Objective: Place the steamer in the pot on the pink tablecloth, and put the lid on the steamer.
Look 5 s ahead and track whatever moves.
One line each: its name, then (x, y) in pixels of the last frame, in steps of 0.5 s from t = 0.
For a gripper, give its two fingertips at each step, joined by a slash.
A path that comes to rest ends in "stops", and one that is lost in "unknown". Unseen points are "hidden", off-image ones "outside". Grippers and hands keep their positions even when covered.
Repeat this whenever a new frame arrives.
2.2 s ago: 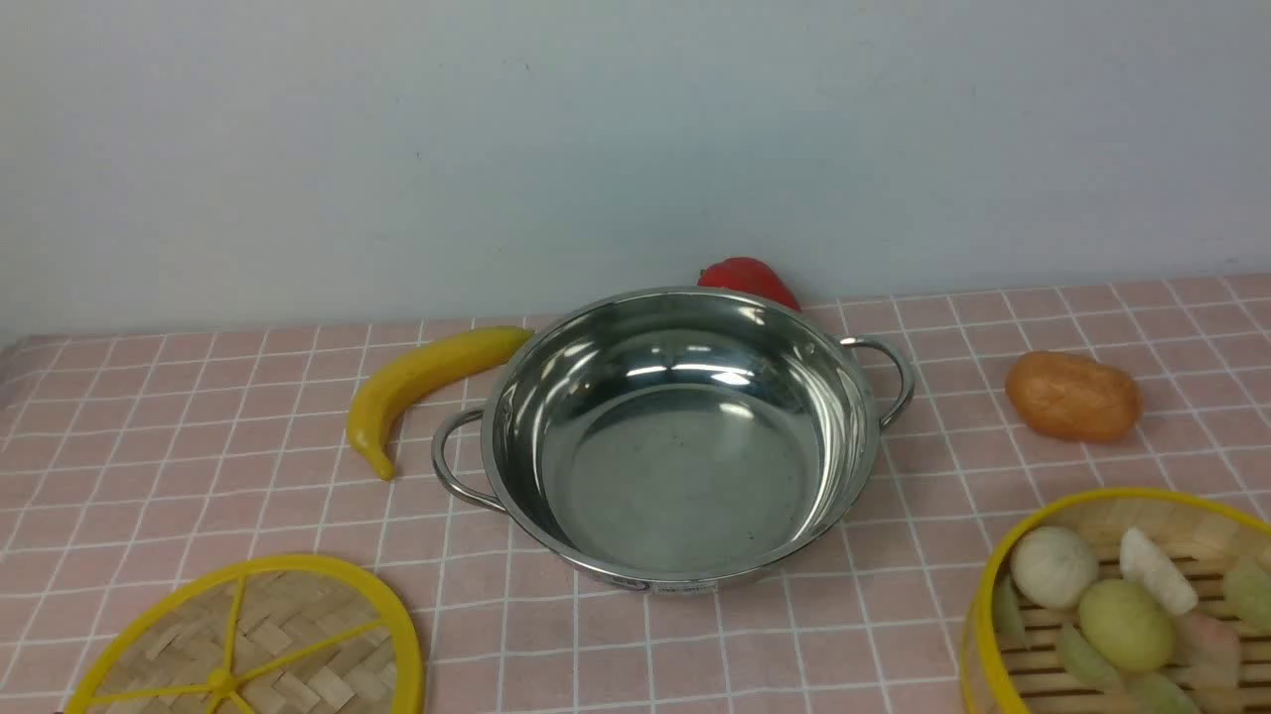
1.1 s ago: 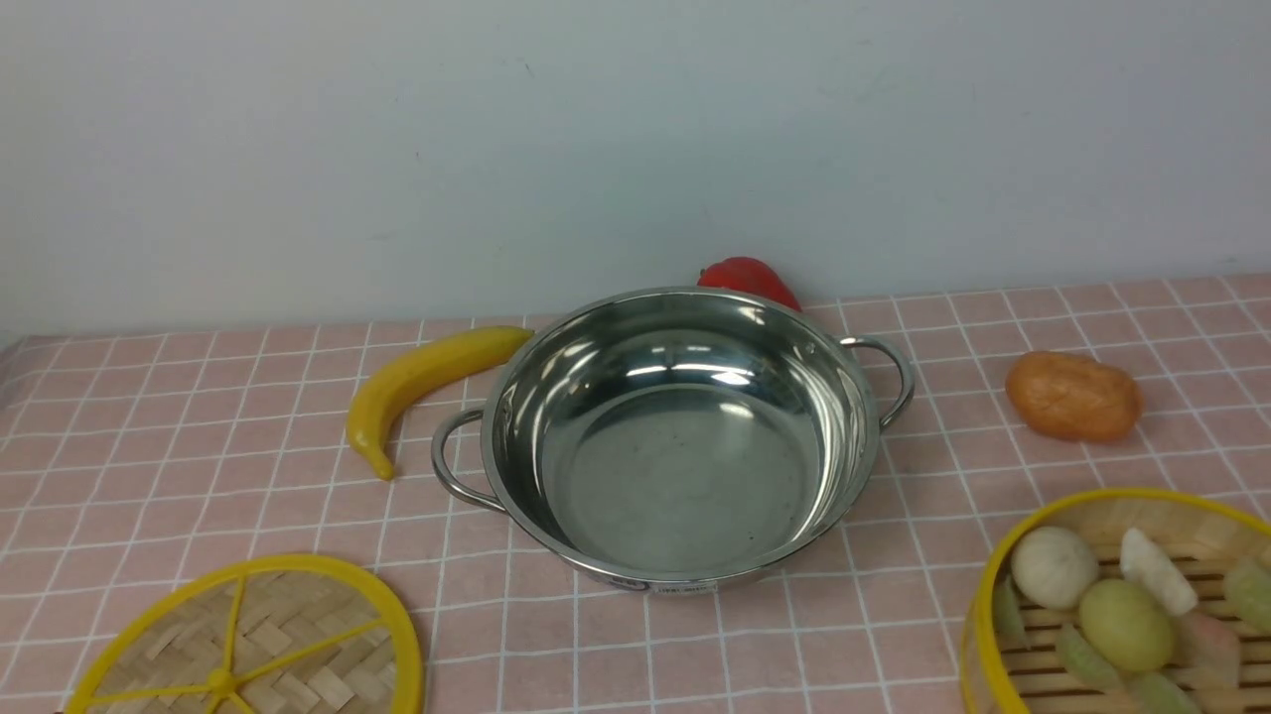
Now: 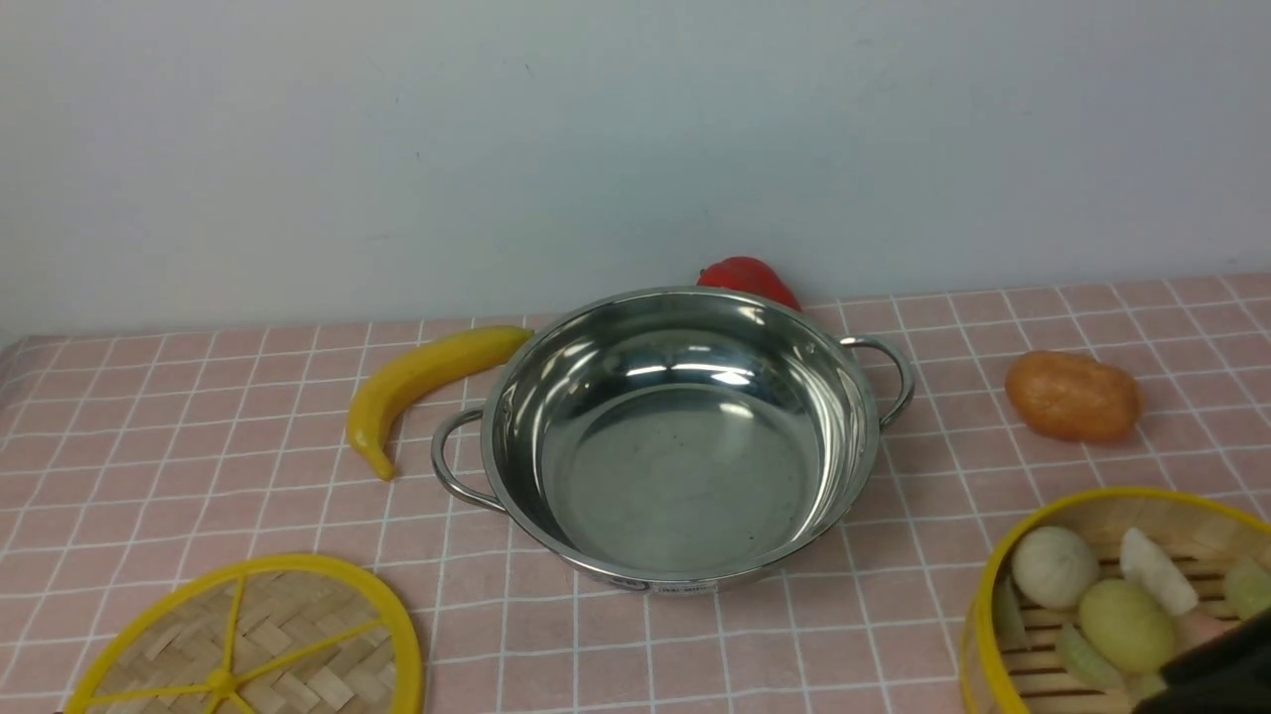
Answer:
bamboo steamer with dumplings: (1136, 627) (1136, 627) (1136, 627) (1114, 495) (1070, 391) (941, 400) (811, 409) (699, 423) (691, 432) stops
robot's right gripper: outside/(1205, 688) outside/(1088, 698) outside outside (983, 494)/(988, 481) (692, 423)/(692, 410) (683, 529)/(683, 518) (680, 535)/(682, 519) (675, 518)/(693, 465) (614, 449)/(644, 404) (473, 357)/(473, 357)

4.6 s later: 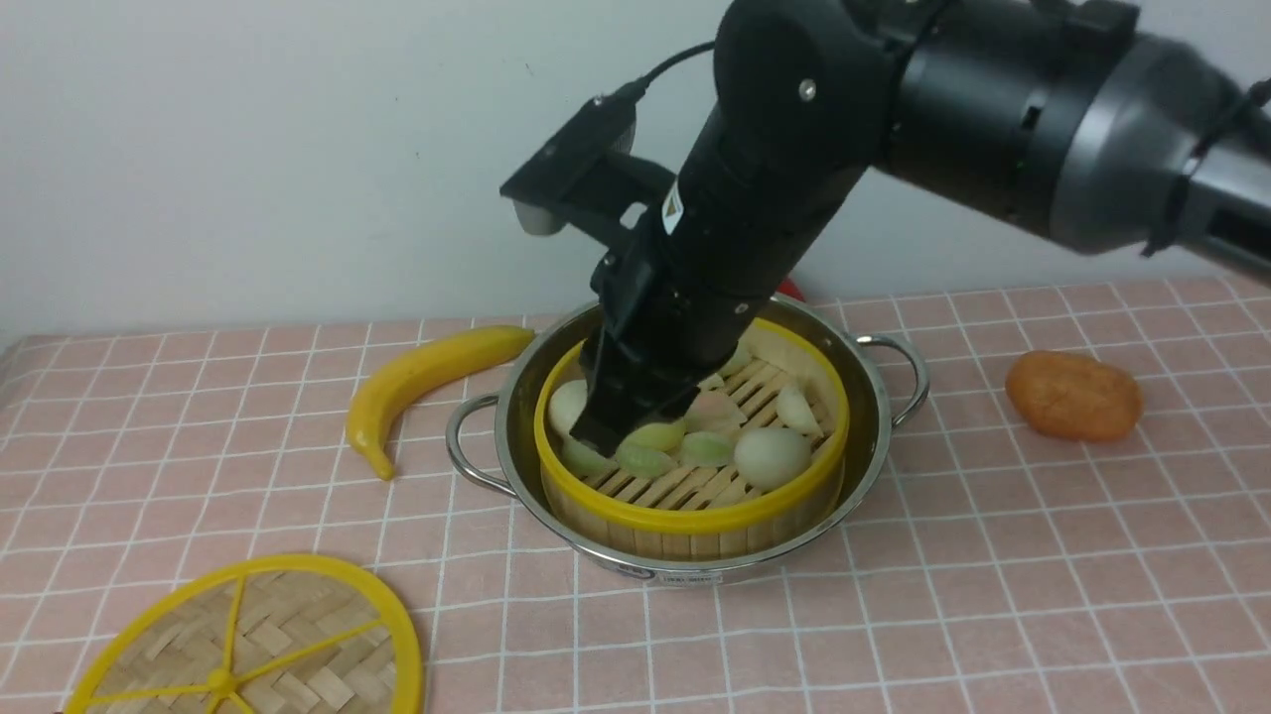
robot's left gripper: outside outside outside outside outside outside outside (76, 701)/(129, 695) (9, 605)/(64, 603) outside/(35, 645) (132, 704)/(183, 706)
robot's right gripper: (605, 420)/(625, 395) (450, 346)/(451, 346) (785, 437)/(787, 435) outside outside outside outside outside stops

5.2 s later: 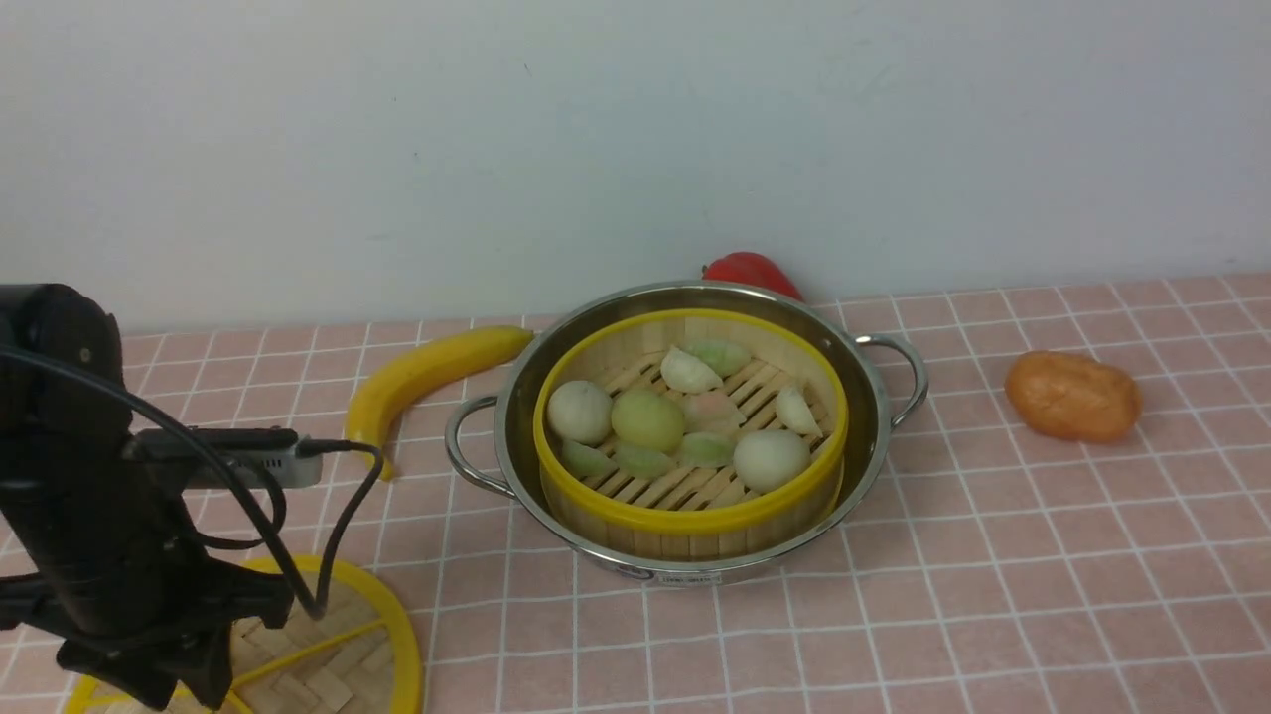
woven lid with yellow rim: (240, 678) (240, 678) (240, 678) (240, 678) (240, 678) (232, 653) (238, 518) (441, 361) (598, 303) (725, 339) (765, 422)
robot's left gripper: (162, 695)/(211, 695) (196, 671)/(241, 671) (186, 672)/(232, 673) (181, 672)/(225, 672) (196, 682)/(242, 681) (211, 695)/(234, 695) (160, 436)/(185, 438) (416, 329)/(430, 344) (559, 255)/(567, 277) (663, 288)/(671, 308) (667, 360)/(674, 384)

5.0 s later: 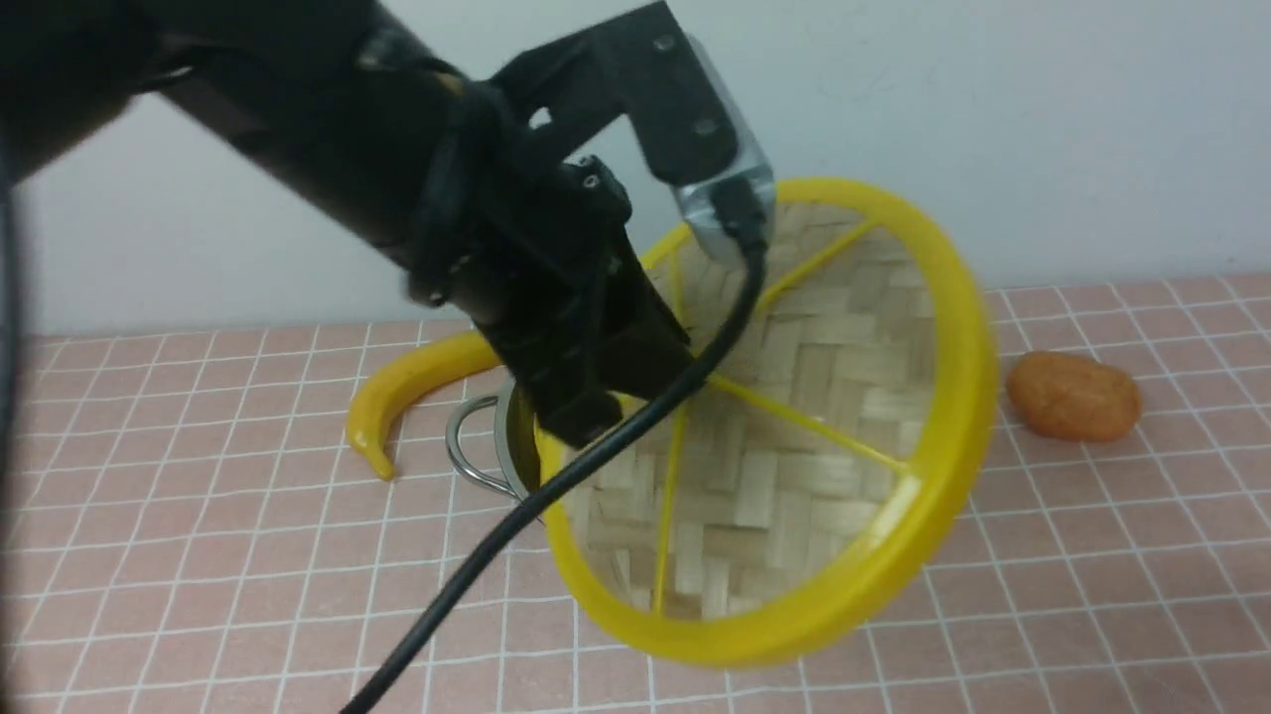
woven lid with yellow rim: (765, 422) (640, 305) (611, 284) (669, 315) (658, 349) (653, 363) (674, 358) (684, 355) (695, 353) (702, 328) (711, 240)
robot's left gripper: (667, 360)/(674, 384) (524, 260)/(541, 269) (582, 210)/(598, 225) (640, 271)/(656, 283) (595, 337)/(612, 349) (621, 332)/(635, 346) (642, 320)/(654, 335) (656, 325)/(666, 340) (664, 344)/(674, 359) (674, 330)/(684, 345) (675, 207)/(689, 221)

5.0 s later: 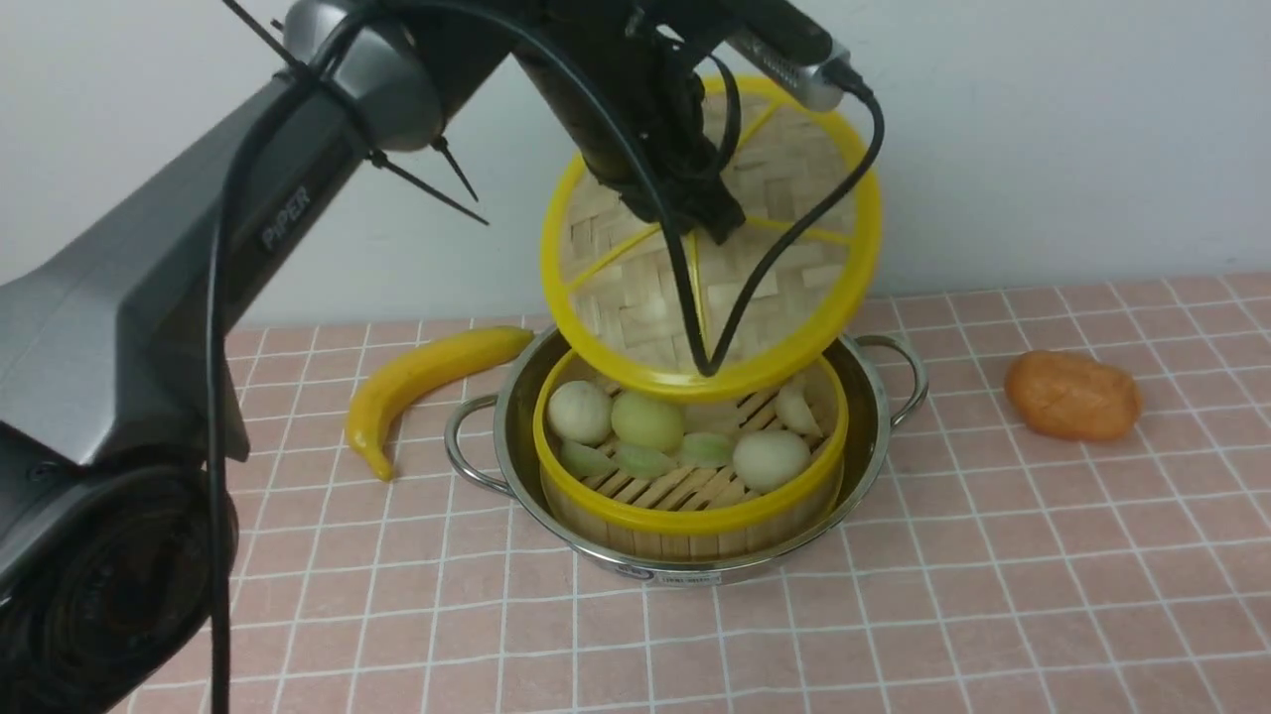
woven lid with yellow rim: (711, 240) (683, 321) (675, 381) (675, 392) (683, 377) (685, 377) (685, 387) (688, 407) stops
robot's left gripper: (675, 207)/(689, 221) (648, 280)/(664, 292) (645, 337)/(659, 350) (646, 350)/(660, 363) (655, 336)/(668, 349) (664, 328)/(677, 342) (668, 337)/(681, 351) (677, 325)/(701, 350) (620, 287)/(655, 324) (557, 75)/(557, 75) (540, 51)/(545, 54)

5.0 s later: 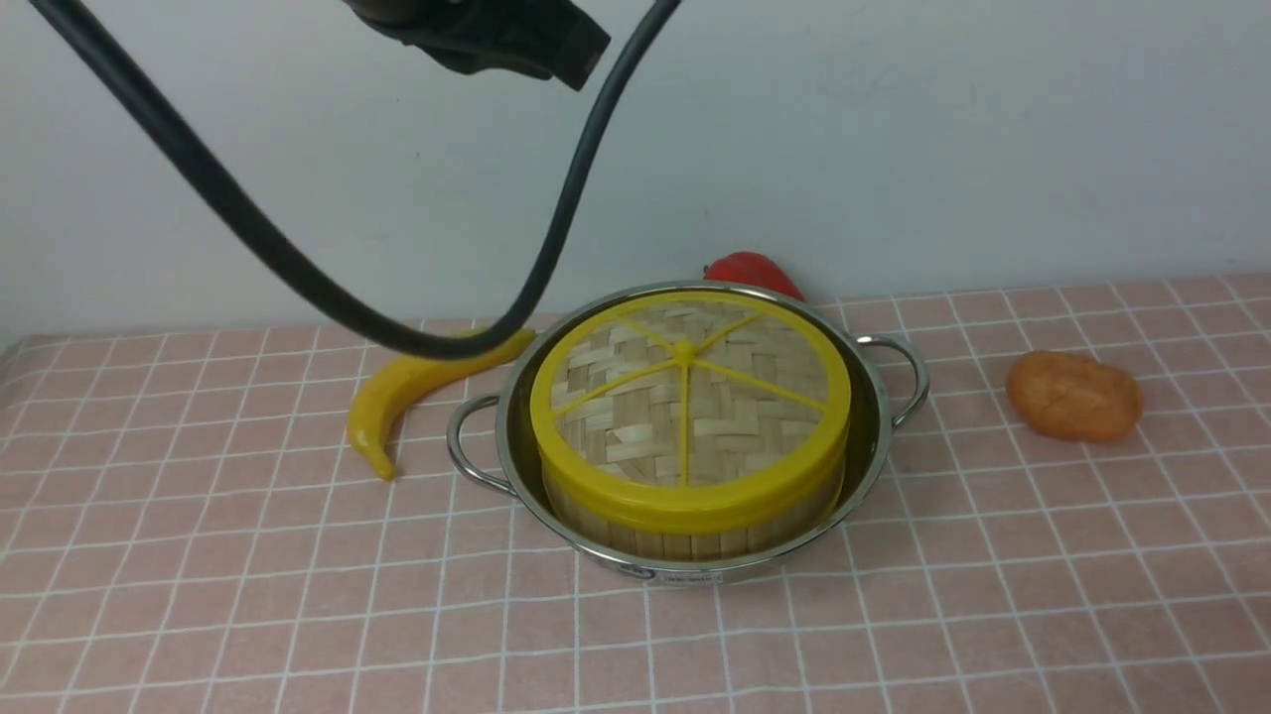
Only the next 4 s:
robot's left gripper: (540, 51)/(545, 54) (319, 151)/(329, 157) (28, 535)/(48, 537) outside outside stops

